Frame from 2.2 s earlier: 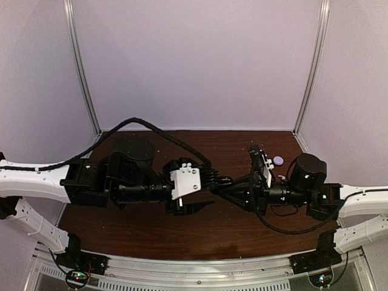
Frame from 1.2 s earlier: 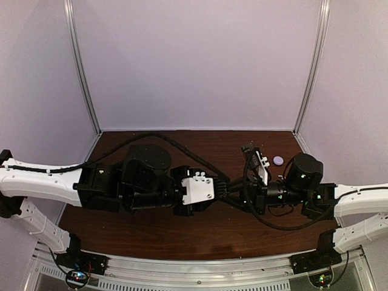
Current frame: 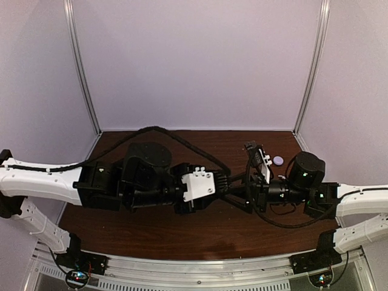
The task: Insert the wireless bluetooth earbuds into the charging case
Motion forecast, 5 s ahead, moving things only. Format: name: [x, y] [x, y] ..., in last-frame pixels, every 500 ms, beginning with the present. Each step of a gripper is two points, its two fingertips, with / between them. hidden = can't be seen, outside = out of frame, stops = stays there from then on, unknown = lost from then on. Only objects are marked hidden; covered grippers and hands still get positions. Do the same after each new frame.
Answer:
black charging case: hidden [186, 152] [171, 151] [165, 159] [165, 164] [165, 164] [165, 164] [165, 164] [165, 164] hidden hidden
lavender charging case: [278, 161] hidden hidden [278, 161] [278, 161] [278, 161] hidden [278, 161] [272, 163] [254, 155] [232, 146]
robot's left gripper: [215, 175]/[218, 194] [184, 144]/[192, 153] [164, 152]/[173, 154] [161, 160]/[170, 161] [158, 162]/[171, 163] [158, 146]/[176, 147] [159, 142]/[177, 144] [157, 143]/[176, 145] [155, 143]/[174, 146] [157, 148]/[175, 152] [189, 148]/[205, 157]
robot's right gripper: [219, 193]/[218, 185] [243, 162]/[250, 151] [265, 148]/[282, 149] [272, 150]/[290, 153] [276, 150]/[295, 156] [278, 150]/[295, 155] [271, 158]/[285, 161] [272, 159]/[284, 162] [270, 160]/[278, 161] [253, 152]/[262, 154] [224, 139]/[230, 143]

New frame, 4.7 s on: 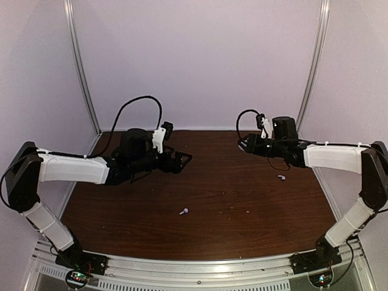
lavender charging case: [243, 145] [225, 147] [216, 149] [214, 151] [212, 156] [212, 159] [211, 161] [205, 164] [203, 175] [204, 183] [204, 181]
robot's left gripper: [173, 150]/[190, 157] [196, 150]/[212, 159] [204, 150]/[217, 159] [206, 150]/[220, 161] [206, 150]/[219, 164] [209, 152]/[217, 167] [209, 156]/[215, 168] [207, 154]/[210, 170] [203, 165]/[200, 184] [208, 173]/[204, 192] [209, 173]/[204, 194]
robot's right gripper: [239, 142]/[247, 145] [219, 141]/[225, 146] [212, 144]/[217, 149] [210, 146]/[215, 151] [208, 151]/[213, 155] [207, 155]/[212, 160] [206, 158]/[211, 163] [215, 157]/[217, 158] [218, 177]/[211, 172] [209, 188]/[203, 184] [207, 190]/[204, 188]

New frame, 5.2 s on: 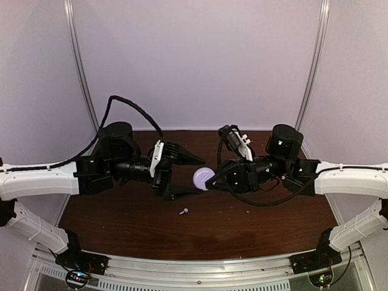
lavender charging case: [204, 179] [208, 167] [210, 159] [210, 161] [210, 170] [210, 179] [211, 188] [212, 187] [213, 183] [215, 165] [216, 155]
robot's left gripper: [204, 162]/[202, 191] [197, 150]/[205, 182] [203, 148]/[213, 177] [206, 150]/[214, 172] [209, 161]/[213, 182] [211, 176]/[211, 197] [211, 178]/[210, 200] [212, 179]/[211, 200] [193, 152]/[203, 191] [205, 158]/[212, 189] [216, 162]/[220, 176]
robot's right gripper: [206, 185]/[203, 183] [209, 164]/[208, 163] [209, 164]/[208, 163] [209, 165]/[208, 164] [210, 169]/[209, 167] [210, 176]/[209, 174] [210, 184]/[209, 182] [209, 187]/[208, 186] [212, 181]/[211, 179] [217, 154]/[216, 151] [216, 152]/[215, 149]

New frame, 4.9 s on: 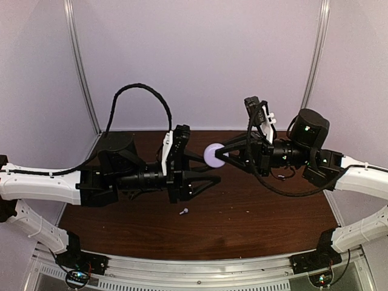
lavender charging case: [216, 155] [215, 156] [215, 156] [214, 156] [213, 156] [214, 155] [214, 156] [214, 160] [210, 161] [203, 158] [199, 157]
robot's left gripper: [217, 165]/[220, 179] [216, 159]/[219, 170] [217, 159]/[220, 168] [217, 158]/[220, 166] [215, 154]/[219, 163] [217, 157]/[218, 162] [216, 160]/[218, 166] [216, 163]/[217, 169] [215, 168]/[217, 174] [204, 165]/[205, 169] [200, 162]/[202, 166]
robot's right gripper: [216, 152]/[214, 149] [215, 153]/[214, 149] [214, 154]/[213, 151] [214, 154]/[212, 151] [213, 155]/[212, 151] [214, 153]/[213, 149] [215, 160]/[214, 150] [214, 156]/[215, 146] [216, 150]/[217, 142] [244, 131]/[252, 128] [281, 162]/[291, 165]

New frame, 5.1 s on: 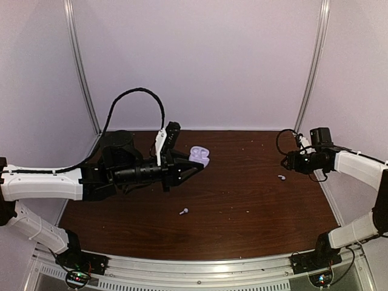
lavender charging case: [199, 157] [197, 158] [197, 158] [196, 158] [194, 157] [188, 161] [181, 165] [177, 165] [175, 164] stops
lavender earbud: [282, 177] [282, 177] [282, 177] [278, 178] [266, 180] [242, 203] [220, 225] [220, 225] [220, 225] hidden hidden
robot's left gripper: [200, 162]/[202, 166] [198, 163]/[200, 167] [197, 163]/[200, 167] [197, 162]/[199, 166] [195, 162]/[197, 166] [190, 169]/[193, 173] [182, 169]/[185, 173] [178, 170]/[180, 173] [176, 168]/[179, 172] stops
robot's right gripper: [282, 163]/[292, 166] [283, 175]/[292, 177] [282, 178]/[290, 179] [281, 176]/[286, 177] [267, 179]/[270, 178] [235, 192]/[237, 191] [219, 211]/[224, 207] [217, 217]/[224, 212] [217, 224]/[225, 219] [208, 228]/[214, 224] [205, 227]/[211, 220]

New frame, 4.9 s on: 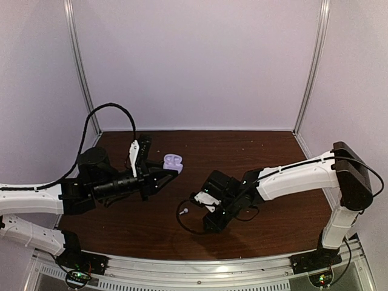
lavender charging case: [173, 164] [172, 165] [172, 165] [172, 165] [172, 165] [170, 162] [167, 161] [165, 161] stops
lavender earbud: hidden hidden hidden hidden hidden hidden hidden [224, 207] [225, 218] stops
robot's left gripper: [174, 168]/[176, 172] [173, 169]/[175, 173] [173, 170]/[175, 174] [173, 170]/[175, 173] [172, 169]/[175, 173] [172, 166]/[174, 170] [167, 166]/[170, 170] [167, 165]/[169, 169] stops
robot's right gripper: [205, 229]/[211, 223] [211, 230]/[215, 220] [216, 231]/[219, 221] [215, 229]/[217, 221] [216, 227]/[217, 222] [213, 220]/[214, 217] [207, 179]/[209, 177] [219, 205]/[221, 203] [220, 218]/[225, 213] [219, 217]/[224, 211] [225, 216]/[234, 210]

